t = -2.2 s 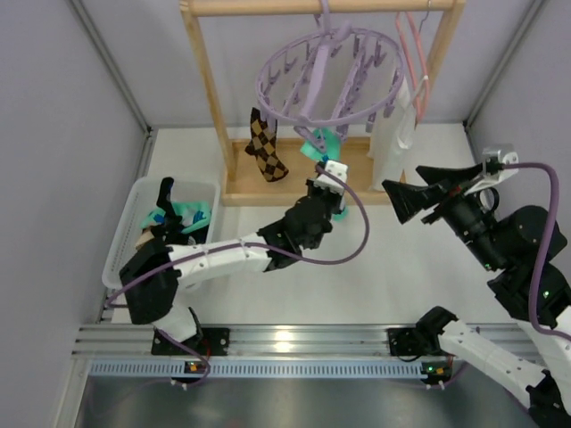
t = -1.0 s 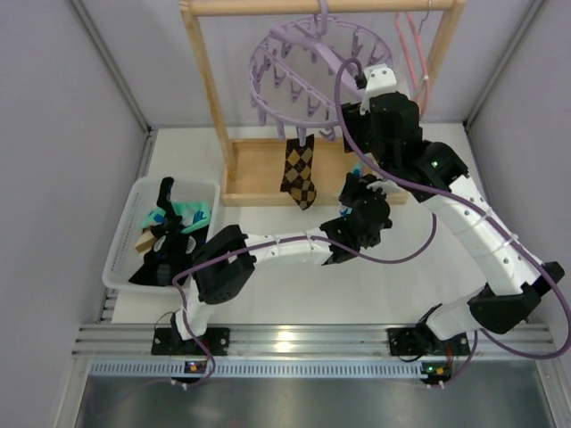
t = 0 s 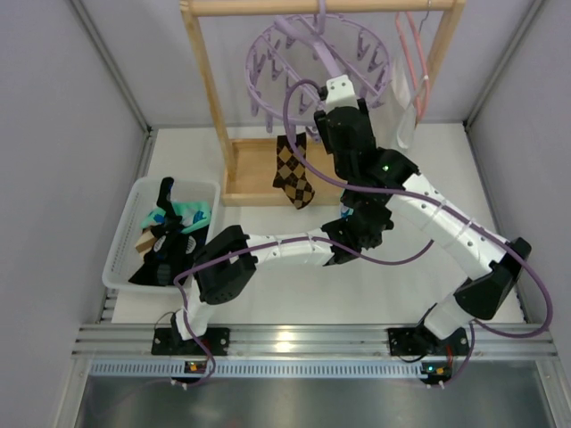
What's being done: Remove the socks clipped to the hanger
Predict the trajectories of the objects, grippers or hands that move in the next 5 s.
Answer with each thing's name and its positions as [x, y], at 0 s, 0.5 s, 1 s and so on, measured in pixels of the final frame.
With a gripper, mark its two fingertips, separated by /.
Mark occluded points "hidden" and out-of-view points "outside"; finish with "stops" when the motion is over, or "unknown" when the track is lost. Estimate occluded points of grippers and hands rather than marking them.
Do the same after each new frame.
teal sock: [355, 177] [356, 176] [356, 177] [352, 183] [332, 193] [255, 201] [190, 170] [187, 194] [183, 207] [180, 207] [178, 203]
brown argyle sock: [293, 172] [296, 173] [297, 173] [295, 172] [294, 172] [309, 169] [316, 170] [313, 171] [310, 171] [305, 170] [313, 168]
purple round clip hanger: [318, 72] [319, 71] [319, 72] [318, 72] [307, 75] [301, 76] [303, 74] stops
robot's left gripper: [352, 175]/[352, 175] [352, 175]/[352, 175] [352, 176]/[352, 176] [347, 180]/[347, 180] [322, 202]/[322, 202] [239, 196]/[239, 196] [152, 141]/[152, 141] [182, 225]/[182, 225] [163, 219]/[175, 208] [197, 185]/[226, 176] [279, 184]/[304, 196]
robot's right gripper: [335, 128]/[357, 122] [342, 128]/[357, 124] [348, 126]/[360, 122] [345, 124]/[353, 121] [335, 124]/[355, 119] [347, 162]/[386, 153] [358, 179]/[396, 170] [350, 203]/[384, 193] [349, 208]/[383, 198] [359, 210]/[392, 200] [360, 226]/[389, 209]

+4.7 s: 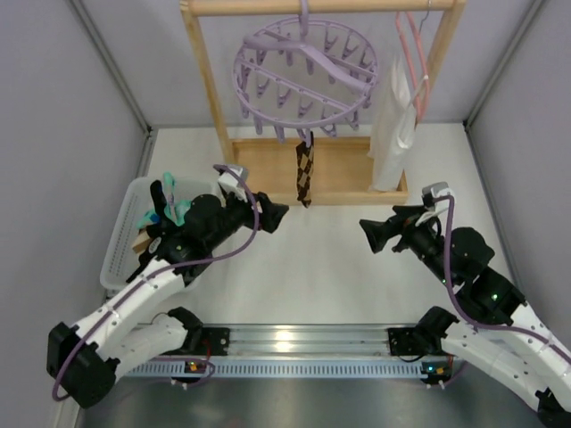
brown argyle sock: [305, 169] [319, 167] [334, 164] [343, 168] [340, 175] [338, 181] [336, 187] [307, 187] [240, 182] [182, 187] [161, 190]
robot's left gripper: [260, 196]/[286, 206] [296, 177]/[308, 183] [336, 182]/[336, 182] [345, 177]/[345, 177] [343, 176]/[343, 176] [344, 177]/[344, 177] [344, 178]/[344, 178] [314, 201]/[314, 201] [247, 193]/[247, 193] [169, 171]/[169, 171] [162, 189]/[162, 189]
robot's right gripper: [361, 219]/[393, 206] [359, 227]/[387, 210] [364, 173]/[398, 164] [337, 117]/[372, 107] [326, 134]/[353, 121] [327, 131]/[349, 120] [330, 129]/[338, 125] [329, 128]/[338, 124] [338, 165]/[378, 151] [362, 179]/[402, 170] [353, 188]/[391, 177]

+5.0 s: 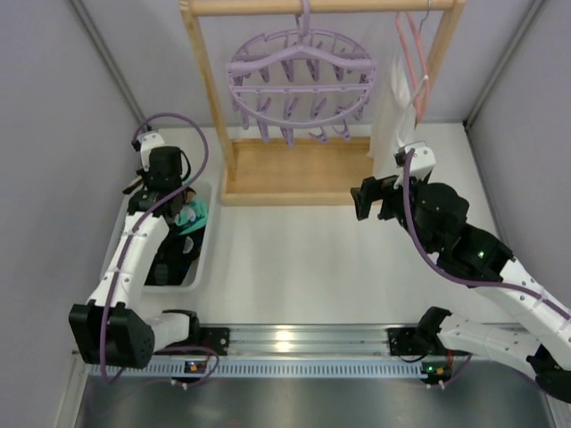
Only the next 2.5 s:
brown argyle sock: [161, 189] [165, 211] stops
robot's left gripper: [160, 186]/[160, 186] [164, 231]/[164, 231] [148, 227]/[163, 211] [158, 203]/[190, 190] [152, 227]/[189, 227] [152, 230]/[189, 229]
robot's right gripper: [353, 188]/[391, 177] [347, 197]/[383, 185] [347, 201]/[383, 188] [369, 204]/[407, 198] [411, 222]/[452, 218] [420, 221]/[462, 218]

